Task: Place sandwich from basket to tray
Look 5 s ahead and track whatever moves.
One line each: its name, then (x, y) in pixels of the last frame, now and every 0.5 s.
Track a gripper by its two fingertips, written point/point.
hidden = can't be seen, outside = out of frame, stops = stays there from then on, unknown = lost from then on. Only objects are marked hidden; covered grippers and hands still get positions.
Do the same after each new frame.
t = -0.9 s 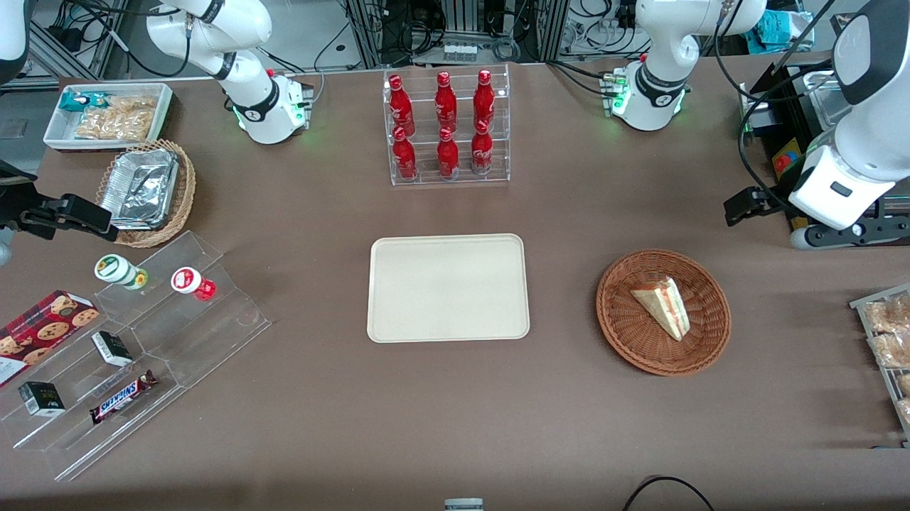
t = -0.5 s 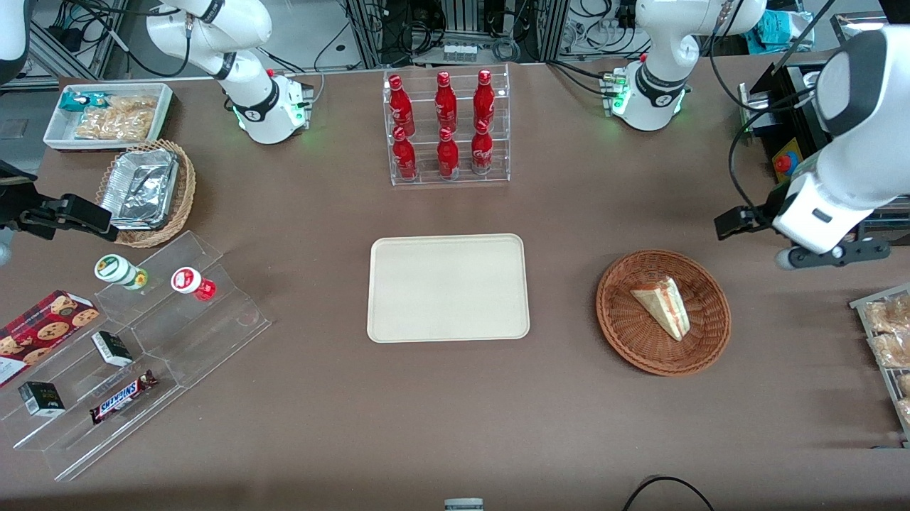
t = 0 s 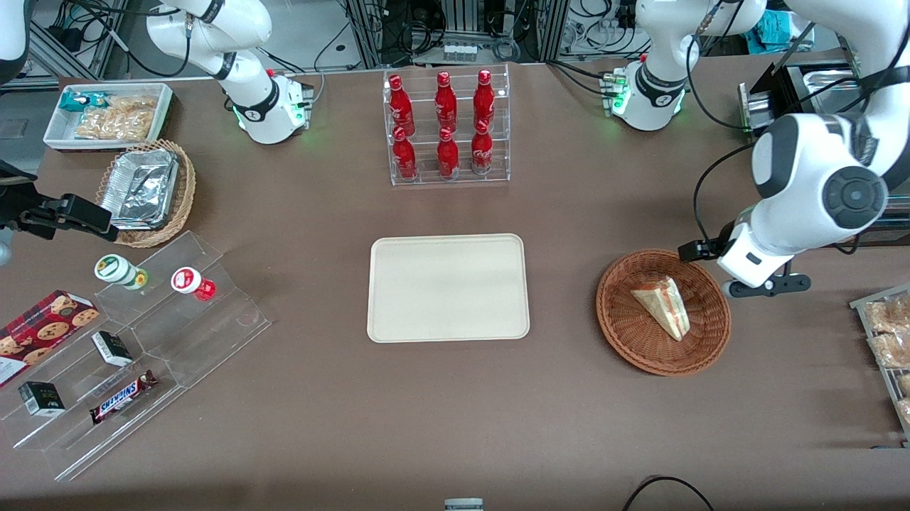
triangular sandwich: (663, 305) (663, 305) (663, 305) (663, 305) (659, 305) (653, 305) (612, 304) (531, 299) (478, 293) (453, 286) (446, 285)
gripper: (686, 258)/(731, 253) (674, 282)/(709, 263) (668, 304)/(687, 271) (656, 306)/(674, 273) (654, 302)/(668, 277) (664, 289)/(668, 285) (618, 282)/(623, 281) (530, 273)/(535, 273) (473, 269)/(477, 267) (445, 263)/(449, 262) (436, 266)/(453, 261)

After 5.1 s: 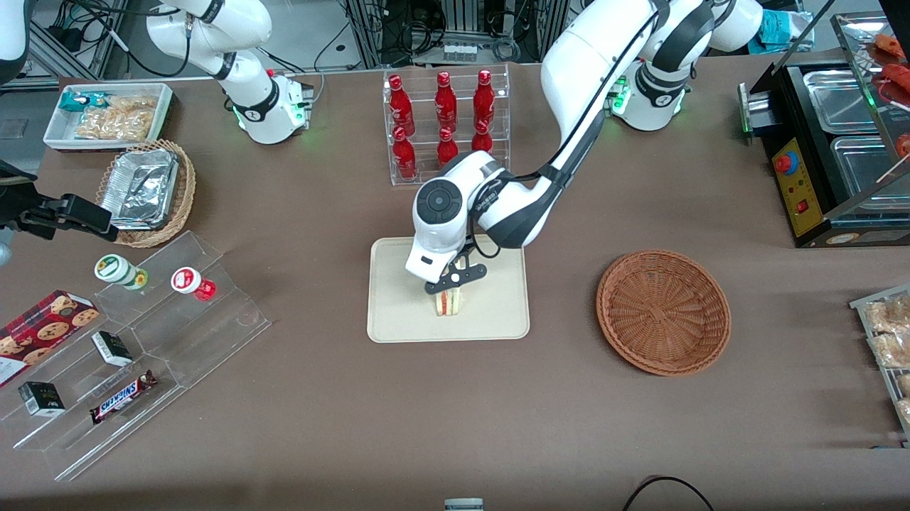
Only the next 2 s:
gripper: (434, 267)/(453, 260) (459, 258)/(499, 241) (532, 261)/(574, 244) (622, 239)/(670, 229) (705, 190)/(758, 189)

